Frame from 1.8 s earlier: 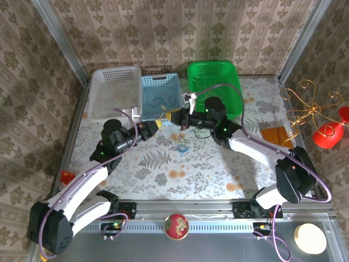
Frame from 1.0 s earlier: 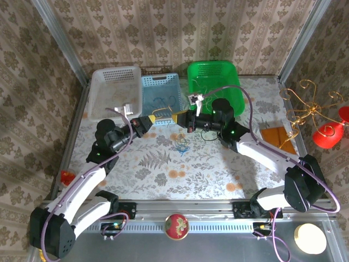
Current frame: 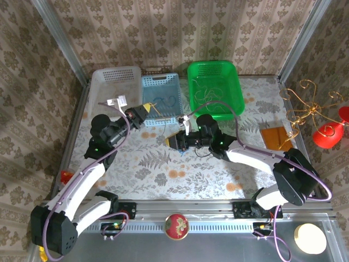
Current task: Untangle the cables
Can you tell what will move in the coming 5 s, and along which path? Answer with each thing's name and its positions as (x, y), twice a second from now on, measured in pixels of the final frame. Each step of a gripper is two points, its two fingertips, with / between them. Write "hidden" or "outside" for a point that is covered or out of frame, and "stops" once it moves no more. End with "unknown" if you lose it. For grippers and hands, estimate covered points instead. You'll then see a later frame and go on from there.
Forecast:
yellow cable: (155, 109) (131, 96) (116, 99) (115, 102) stops
yellow cable: hidden (182, 140) (182, 140) (182, 140) (182, 140) (182, 140) (180, 141) (180, 140) (180, 137) (179, 131) (180, 129)
robot's left gripper: (148, 105)/(148, 105) (123, 90)/(123, 90) (101, 90)/(101, 90) (96, 93)/(106, 86) (118, 92)/(132, 89) (123, 122)/(138, 116) (120, 120)/(134, 114) (120, 120)/(134, 113) (124, 120)/(137, 114) (145, 126)/(156, 124) (163, 128)/(170, 129)
robot's right gripper: (165, 141)/(168, 140) (175, 129)/(181, 125) (185, 134)/(194, 133) (188, 136)/(197, 135) (185, 137)/(194, 136) (176, 136)/(184, 135) (176, 136)/(183, 136) (178, 136)/(178, 136) (179, 129)/(180, 129) (177, 118)/(178, 118) (180, 117)/(180, 117)

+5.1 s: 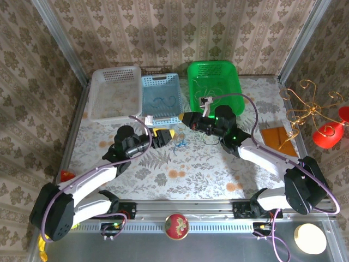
yellow cable: (180, 129) (179, 129) (179, 129) (179, 126) (177, 122) (172, 115) (166, 98) (150, 96) (124, 98) (116, 100) (118, 102)
robot's left gripper: (167, 130)/(174, 131) (174, 127)/(180, 129) (175, 125)/(180, 127) (178, 126)/(178, 126) (166, 113)/(166, 113) (167, 107)/(167, 107) (159, 100)/(159, 100) (137, 90)/(137, 90) (106, 86)/(106, 85) (105, 89)/(116, 81) (129, 95)/(141, 92)
robot's right gripper: (180, 116)/(180, 116) (179, 117)/(179, 117) (178, 117)/(179, 117) (179, 117)/(179, 117) (188, 120)/(188, 120) (183, 123)/(186, 125) (182, 127)/(187, 129) (183, 130)/(189, 132) (184, 138)/(192, 138) (183, 146)/(192, 145) (181, 144)/(190, 142)

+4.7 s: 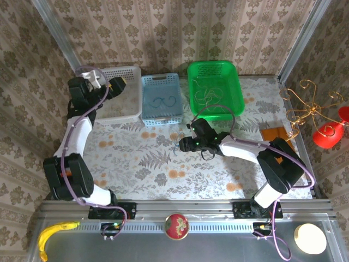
blue cable: (180, 145) (181, 140) (182, 135) (181, 131) (178, 128) (177, 128) (176, 129) (174, 129) stops
robot's left gripper: (113, 86)/(124, 80) (135, 107)/(147, 104) (144, 127)/(156, 124) (158, 132)/(167, 129) (164, 128)/(170, 125) (171, 127)/(174, 124) (172, 124)/(172, 124) (168, 120)/(168, 120) (167, 120)/(167, 120) (166, 119)/(166, 119) (165, 118)/(165, 118)
robot's right gripper: (182, 145)/(191, 144) (183, 142)/(188, 141) (189, 140)/(189, 140) (187, 129)/(187, 129) (186, 130)/(186, 130) (186, 131)/(186, 131) (187, 133)/(188, 134) (188, 135)/(192, 137) (192, 126)/(198, 127) (176, 143)/(181, 141) (163, 140)/(168, 138)

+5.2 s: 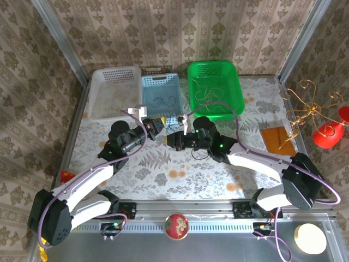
blue cable: (172, 128) (167, 122) (168, 119) (175, 118) (207, 123) (169, 112) (187, 119) (184, 120) (181, 121) (177, 120) (173, 119)
robot's left gripper: (165, 118)/(165, 118) (153, 113)/(153, 113) (151, 116)/(151, 116) (151, 119)/(151, 119) (147, 121)/(155, 121) (151, 120)/(161, 121) (160, 118)/(167, 120) (167, 116)/(174, 120) (171, 117)/(179, 121) (171, 119)/(179, 123) (166, 118)/(175, 123)
robot's right gripper: (164, 139)/(165, 139) (184, 131)/(184, 131) (190, 119)/(190, 119) (198, 105)/(199, 105) (187, 92)/(187, 92) (183, 91)/(184, 91) (181, 91)/(182, 91) (178, 92)/(178, 91) (174, 95)/(174, 95) (171, 97)/(171, 97) (170, 97)/(170, 97)

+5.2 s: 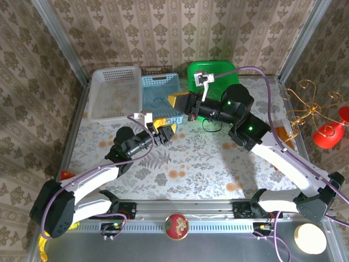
blue cable: (172, 118) (171, 118) (167, 116) (162, 114) (159, 106) (157, 101) (155, 102) (159, 101) stops
robot's left gripper: (166, 120)/(175, 124) (166, 121)/(174, 125) (165, 122)/(173, 126) (166, 126)/(166, 126) (158, 123)/(159, 123) (149, 95)/(149, 95) (154, 89)/(154, 89) (148, 88)/(162, 88) (143, 84)/(159, 85) (109, 114)/(129, 114) (107, 128)/(126, 128)
robot's right gripper: (169, 98)/(169, 98) (169, 97)/(169, 97) (168, 97)/(168, 96) (170, 92)/(170, 92) (174, 83)/(174, 83) (169, 109)/(176, 108) (188, 126)/(198, 126) (196, 127)/(207, 126) (199, 129)/(215, 127) (223, 133)/(244, 134) (238, 124)/(257, 126)

